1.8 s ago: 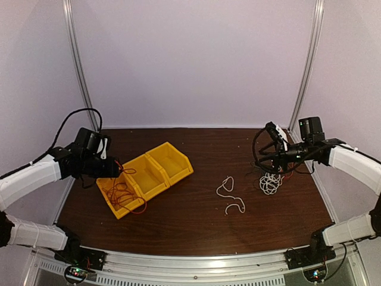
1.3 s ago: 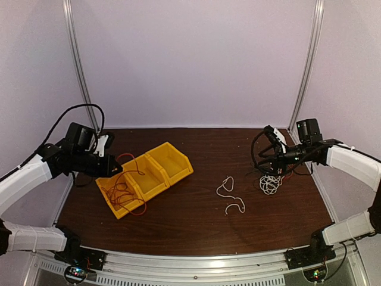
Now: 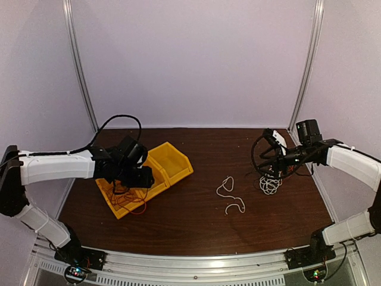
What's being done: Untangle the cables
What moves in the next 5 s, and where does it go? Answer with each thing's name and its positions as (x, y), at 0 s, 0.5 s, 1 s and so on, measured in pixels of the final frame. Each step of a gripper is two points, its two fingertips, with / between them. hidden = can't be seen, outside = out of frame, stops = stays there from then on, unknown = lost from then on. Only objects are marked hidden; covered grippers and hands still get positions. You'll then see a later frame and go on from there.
yellow three-compartment bin: (145, 179) (145, 179) (145, 179) (145, 179) (145, 179) (144, 180) (144, 180) (149, 182) (154, 183) stops
red cable: (125, 197) (126, 196) (125, 195) (124, 197) (124, 200) (124, 200) (124, 201) (132, 202) (139, 203) (142, 205) (142, 205)
robot's left gripper: (143, 181)/(154, 181) (150, 184)/(150, 184) (133, 162)/(133, 162) (122, 182)/(122, 182) (125, 191)/(125, 191) (127, 194)/(127, 194) (129, 197)/(130, 197) (140, 200)/(140, 200) (149, 204)/(150, 204) (141, 181)/(150, 185) (154, 204)/(161, 211)
robot's right gripper: (257, 168)/(260, 157) (257, 169)/(260, 157) (257, 170)/(261, 158) (257, 171)/(260, 159) (257, 171)/(260, 160) (257, 172)/(260, 160) (256, 172)/(260, 161) (256, 174)/(259, 162) (255, 175)/(259, 164) stops

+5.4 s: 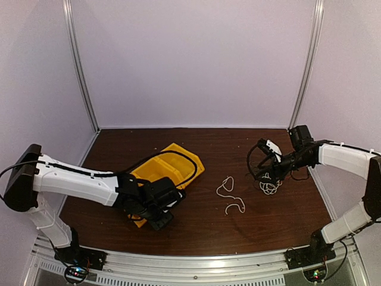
robot's left gripper: (162, 214)/(168, 221) (162, 220)/(162, 221) (159, 211)/(159, 211) (136, 190)/(136, 190) (140, 194)/(140, 194) (142, 199)/(142, 199) (142, 201)/(142, 201) (135, 190)/(145, 195) (139, 181)/(150, 185) (163, 175)/(173, 178) (175, 178)/(184, 182)

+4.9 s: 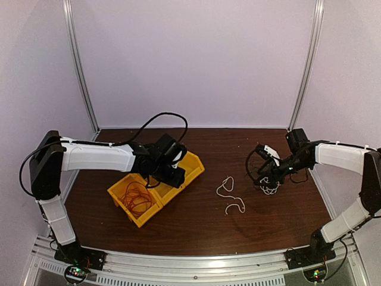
yellow three-compartment bin: (157, 184) (157, 184) (158, 184) (160, 185) (165, 188) stops
robot's left gripper: (174, 177)/(183, 181) (172, 187)/(180, 192) (173, 191)/(179, 197) (177, 195)/(181, 200) (178, 199)/(180, 204) (174, 202)/(177, 210) (182, 176)/(187, 187) (171, 134)/(191, 146) (157, 133)/(173, 143) (164, 137)/(179, 148) (167, 139)/(181, 150)
robot's right gripper: (255, 183)/(258, 173) (255, 184)/(258, 174) (255, 184)/(258, 175) (255, 184)/(258, 174) (255, 184)/(258, 174) (255, 184)/(258, 174) (261, 170)/(266, 162) (286, 157)/(296, 155) (291, 164)/(300, 163) (290, 164)/(294, 164) (294, 154)/(295, 154)

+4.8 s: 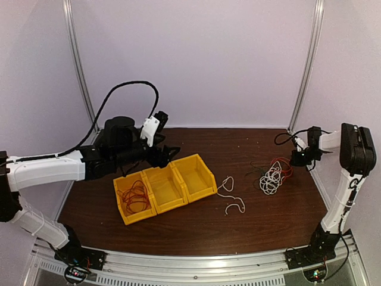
red cable: (282, 169) (285, 161) (284, 152) (273, 159) (264, 166) (261, 166) (260, 170) (252, 170) (245, 165) (233, 157) (215, 144)
long tangled white cable: (271, 180) (271, 179) (273, 178) (270, 182) (267, 185) (267, 185) (267, 185) (263, 186) (260, 186) (255, 186) (251, 185)
robot's left gripper: (165, 138)/(179, 149) (172, 142)/(184, 154) (184, 145)/(194, 157) (228, 138)/(240, 152) (255, 154)/(261, 164) (262, 157)/(264, 160) (263, 157)/(263, 157) (247, 149)/(247, 149) (238, 147)/(238, 147) (223, 130)/(223, 130) (206, 113)/(206, 113)
robot's right gripper: (291, 163)/(291, 163) (299, 132)/(299, 132) (298, 115)/(298, 115) (282, 118)/(282, 118) (265, 132)/(265, 132) (262, 132)/(262, 132) (264, 135)/(263, 128) (266, 175)/(267, 164) (263, 192)/(264, 177) (255, 182)/(259, 170) (255, 185)/(258, 179)

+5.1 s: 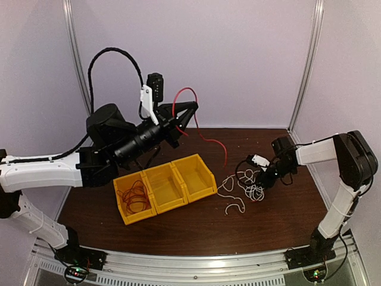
red cable: (210, 139) (179, 117) (149, 94) (49, 88) (91, 99) (114, 120) (118, 140) (127, 158) (133, 173) (131, 179) (133, 183)
thin dark green cable: (258, 177) (258, 177) (259, 177) (260, 177) (264, 174) stops
robot's left gripper: (195, 104)/(195, 104) (115, 28)/(115, 28) (86, 23)/(86, 23) (19, 17)/(19, 17) (72, 34)/(72, 34) (86, 63)/(86, 63) (94, 74)/(94, 74) (127, 126)/(127, 126) (118, 147)/(118, 147) (111, 157)/(111, 157) (129, 182)/(129, 182)
robot's right gripper: (254, 184)/(258, 179) (256, 183)/(260, 177) (257, 182)/(261, 177) (259, 182)/(263, 176) (259, 161)/(265, 151) (261, 159)/(268, 147) (261, 165)/(268, 152) (260, 169)/(267, 157) (259, 172)/(266, 159) stops

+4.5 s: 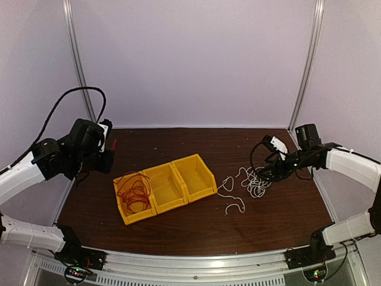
red cable: (131, 179) (133, 183) (135, 187) (137, 190) (138, 192) (139, 193) (138, 193) (137, 191) (135, 188) stops
robot's left gripper: (110, 156)/(110, 156) (127, 179)/(127, 179) (134, 193)/(135, 193) (135, 190)/(136, 190) (125, 173)/(139, 176) (137, 191)/(150, 194) (142, 197)/(150, 199) (147, 195)/(147, 195) (132, 182)/(132, 182) (140, 189)/(140, 189) (135, 181)/(143, 183)
robot's right gripper: (259, 173)/(265, 161) (259, 174)/(265, 162) (259, 176)/(265, 163) (259, 178)/(265, 166) (259, 178)/(265, 166) (259, 179)/(265, 166) stops

